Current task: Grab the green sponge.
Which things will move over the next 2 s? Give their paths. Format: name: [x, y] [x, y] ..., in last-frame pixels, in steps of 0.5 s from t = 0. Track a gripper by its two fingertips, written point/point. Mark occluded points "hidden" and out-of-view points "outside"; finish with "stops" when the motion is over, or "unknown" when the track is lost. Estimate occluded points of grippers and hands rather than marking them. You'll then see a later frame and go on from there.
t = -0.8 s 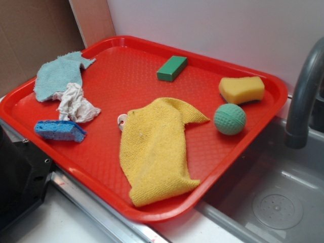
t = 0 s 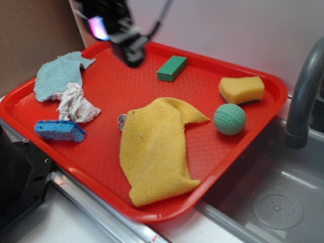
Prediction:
yellow sponge with dark green backing: [241, 90] [241, 90] [241, 90] [241, 91] [220, 89]
green dimpled ball: [230, 119] [230, 119] [230, 119] [230, 119] [215, 129]
robot's right gripper: [106, 42]/[131, 60] [162, 46]/[187, 67] [216, 65]/[236, 87] [254, 77]/[275, 98] [237, 82]/[249, 97]

